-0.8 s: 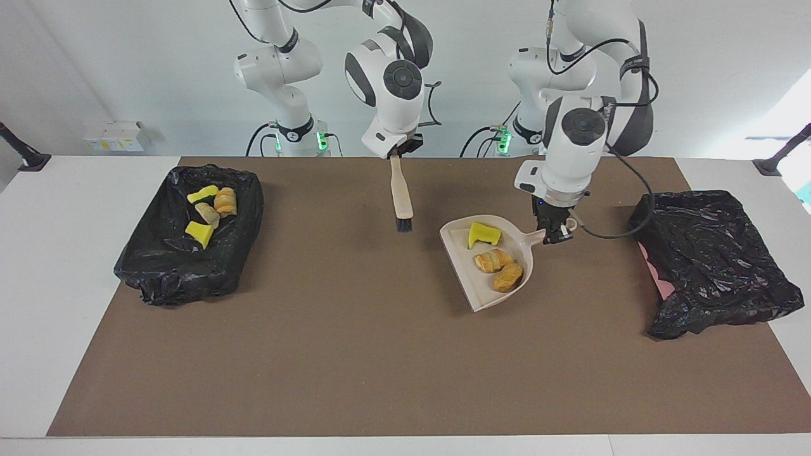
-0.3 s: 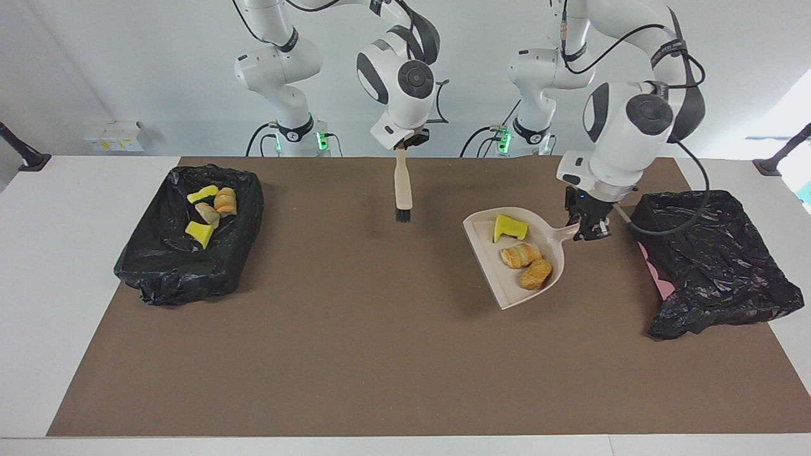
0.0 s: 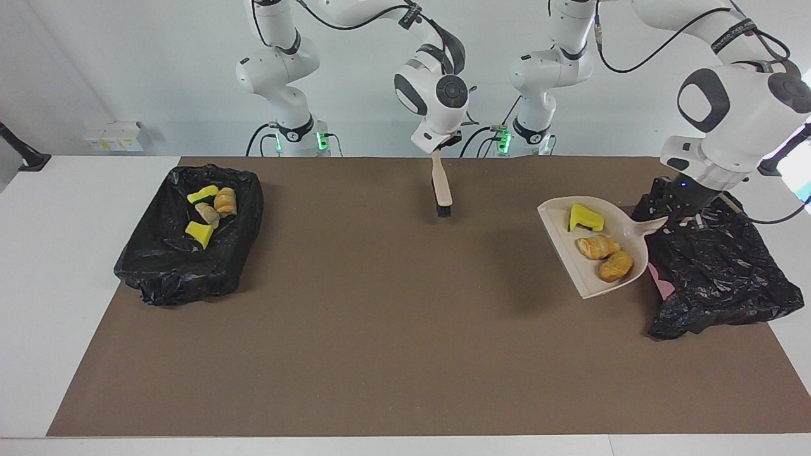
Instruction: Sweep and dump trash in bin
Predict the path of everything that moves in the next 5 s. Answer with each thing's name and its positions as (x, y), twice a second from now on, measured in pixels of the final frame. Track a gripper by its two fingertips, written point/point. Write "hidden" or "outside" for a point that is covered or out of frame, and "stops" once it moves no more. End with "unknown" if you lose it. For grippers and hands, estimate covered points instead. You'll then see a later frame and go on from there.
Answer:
beige dustpan: (596, 243) (652, 234) (693, 232) (754, 231) (758, 233) (772, 221) (776, 217) (764, 225) (768, 221) stops
yellow sponge piece: (585, 218) (642, 210) (681, 209) (741, 206) (741, 210) (739, 203) (740, 198) (728, 210) (732, 205) (707, 219) (697, 231)
striped croissant: (597, 246) (653, 238) (693, 236) (750, 233) (733, 243) (717, 256) stops
golden bread roll: (615, 266) (671, 257) (712, 253) (770, 249) (745, 260) (698, 275) stops
robot's left gripper: (650, 222)/(657, 233) (720, 213)/(728, 223) (791, 204)/(800, 214) outside outside outside outside outside outside outside outside
robot's right gripper: (429, 148)/(438, 148) (437, 148)/(445, 147) (439, 152)/(447, 151) (432, 158)/(452, 158) (404, 163)/(434, 164) (328, 155)/(364, 151) (269, 152)/(312, 148) (257, 156)/(300, 153) (244, 154)/(289, 155) (233, 155)/(278, 158) (231, 155)/(277, 158)

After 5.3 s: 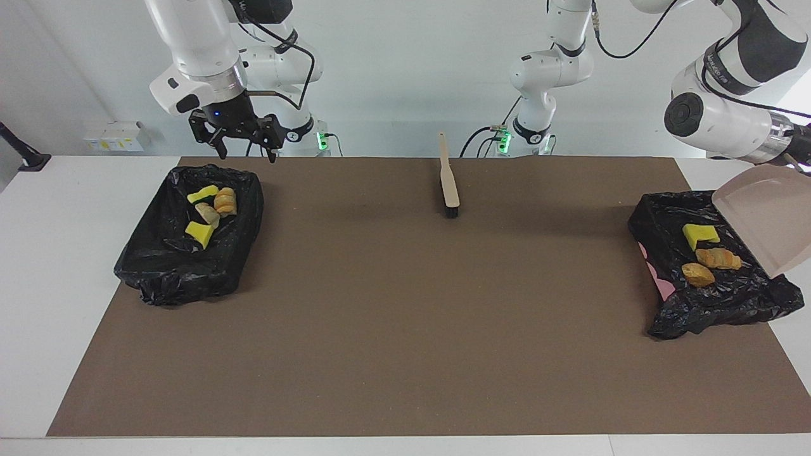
beige dustpan: (773, 215) (762, 218) (733, 225) (659, 239) (583, 249) (507, 258) (469, 276) (460, 286) (454, 294) stops
robot's left gripper: outside outside (729, 170)/(745, 174) (653, 188)/(668, 191) (571, 195)/(584, 196) (496, 206)/(508, 206) (451, 235)/(463, 235) (441, 247)/(453, 247) (453, 253)/(487, 250) (508, 266)/(544, 262) (574, 254)/(613, 253)
robot's right gripper: (226, 156)/(271, 159) (217, 156)/(262, 160) (217, 156)/(261, 160) (217, 156)/(261, 160) (215, 156)/(260, 161) (215, 156)/(259, 161) (211, 156)/(255, 161) stops

